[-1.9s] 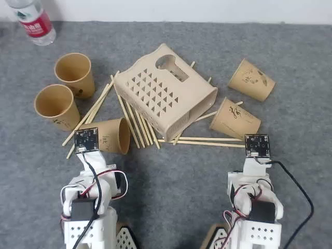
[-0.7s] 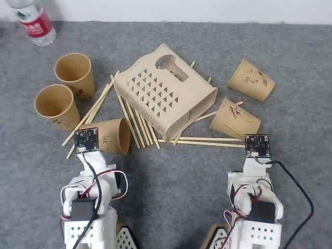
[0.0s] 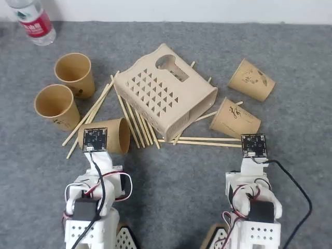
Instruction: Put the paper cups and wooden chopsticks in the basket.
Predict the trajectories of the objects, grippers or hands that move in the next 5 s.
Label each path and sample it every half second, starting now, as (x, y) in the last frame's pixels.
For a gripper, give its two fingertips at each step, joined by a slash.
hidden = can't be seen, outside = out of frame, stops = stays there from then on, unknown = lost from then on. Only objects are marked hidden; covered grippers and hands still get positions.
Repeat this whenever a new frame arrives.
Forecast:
beige plastic basket: (165, 93) (165, 93) (165, 93) (165, 93) (165, 93) (165, 93) (165, 94) (163, 94) (159, 98) (161, 89) (169, 84)
left gripper: (100, 175)/(108, 175) (100, 161)/(109, 160) (101, 165)/(110, 165) (99, 167)/(107, 167) (99, 167)/(107, 167) (99, 167)/(107, 167) (99, 167)/(107, 167) (99, 167)/(107, 167) (99, 167)/(107, 167) (93, 142)/(115, 139) (63, 112)/(96, 106)
right gripper: (239, 176)/(247, 177) (244, 151)/(253, 152) (242, 111)/(253, 109) (212, 77)/(228, 67) (167, 70)/(187, 58) (169, 72)/(189, 62) (171, 69)/(189, 61) (175, 74)/(186, 67) (170, 70)/(181, 62) (180, 51)/(191, 44) (197, 43)/(209, 34)

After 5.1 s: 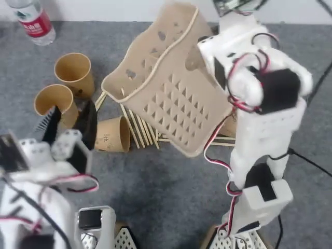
beige plastic basket: (171, 83) (174, 96) (171, 113) (169, 130) (164, 125) (159, 129) (162, 129) (166, 130) (169, 130) (172, 127) (165, 120)
brown paper cup with calligraphy: (235, 120) (235, 120) (235, 120) (235, 120) (235, 120) (235, 120) (236, 120) (236, 120) (237, 119) (240, 114) (239, 118)
left gripper: (57, 106)/(91, 100) (93, 59)/(130, 65) (107, 71)/(139, 71) (120, 83)/(148, 78) (101, 96)/(129, 99) (62, 83)/(92, 78) (90, 94)/(118, 96) (117, 106)/(144, 113) (140, 115)/(163, 126) (144, 115)/(156, 121) (140, 110)/(148, 114)
right gripper: (201, 42)/(213, 32) (195, 53)/(206, 42) (189, 70)/(201, 58) (184, 86)/(196, 75) (191, 87)/(203, 79) (190, 99)/(198, 86) (194, 102)/(202, 91) (198, 106)/(206, 96) (202, 110)/(209, 101) (203, 114)/(211, 106) (188, 128)/(207, 113)

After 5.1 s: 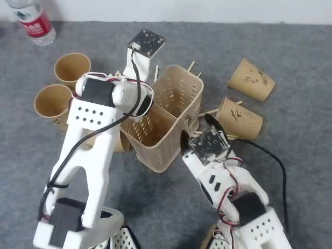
brown paper cup with calligraphy: (238, 119) (237, 119) (237, 120) (237, 120) (237, 120) (238, 122) (239, 127) (241, 132) (249, 144) (261, 159) (268, 169)
left gripper: (139, 109)/(147, 113) (129, 101)/(156, 109) (116, 104)/(153, 110) (96, 123)/(130, 121) (77, 142)/(107, 132) (67, 153)/(94, 138) (71, 153)/(97, 139) (75, 153)/(100, 140) stops
right gripper: (184, 131)/(206, 115) (209, 120)/(238, 107) (224, 112)/(255, 103) (223, 111)/(253, 102) (222, 109)/(250, 101) (223, 110)/(248, 104) (225, 116)/(245, 110) (227, 122)/(242, 117) (239, 136)/(251, 131) (258, 155)/(268, 150) (270, 168)/(279, 163)

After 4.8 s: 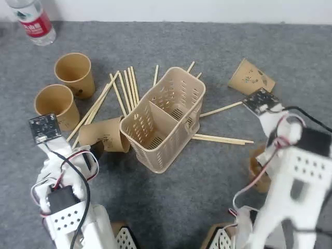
brown paper cup with calligraphy: (268, 169) (268, 170) (268, 170) (239, 135) (209, 100) (184, 78) (188, 95) (187, 86) (177, 94) stops
left gripper: (77, 153)/(102, 141) (78, 154)/(103, 142) (78, 154)/(103, 142) (80, 153)/(105, 142) (82, 153)/(107, 143) stops
right gripper: (269, 167)/(278, 162) (271, 169)/(280, 165) (274, 174)/(283, 169) (249, 138)/(258, 133) (225, 102)/(234, 97) (204, 78)/(212, 74) (209, 94)/(217, 90) (207, 93)/(226, 84) (226, 72)/(249, 65) (232, 74)/(254, 70) (222, 84)/(241, 73)

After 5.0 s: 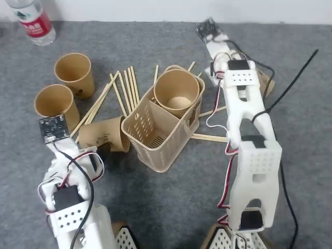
brown paper cup with leaf print: (251, 80) (263, 84) (280, 90) (300, 96) (305, 90) (307, 81) stops
right gripper: (222, 84)/(241, 73) (244, 83)/(257, 75) (271, 86)/(282, 80) (303, 90)/(312, 88) (309, 86)/(319, 84) (308, 79)/(319, 77) (310, 76)/(324, 76) (300, 76)/(319, 75) (290, 79)/(312, 76) (286, 81)/(310, 77) (285, 84)/(307, 79)

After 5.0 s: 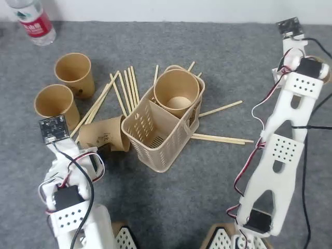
brown paper cup with leaf print: (308, 79) (309, 79) (309, 79) (319, 51) (324, 46) (317, 43) (309, 39) (297, 38) (282, 37) (261, 39) (239, 41)
right gripper: (285, 84)/(307, 79) (294, 81)/(303, 77) (294, 81)/(302, 77) (301, 57)/(309, 53) (305, 54)/(313, 50) (298, 52)/(306, 48) (289, 50)/(297, 46) (274, 50)/(283, 45) (258, 50)/(266, 45) (237, 51)/(245, 46) (213, 54)/(222, 47)

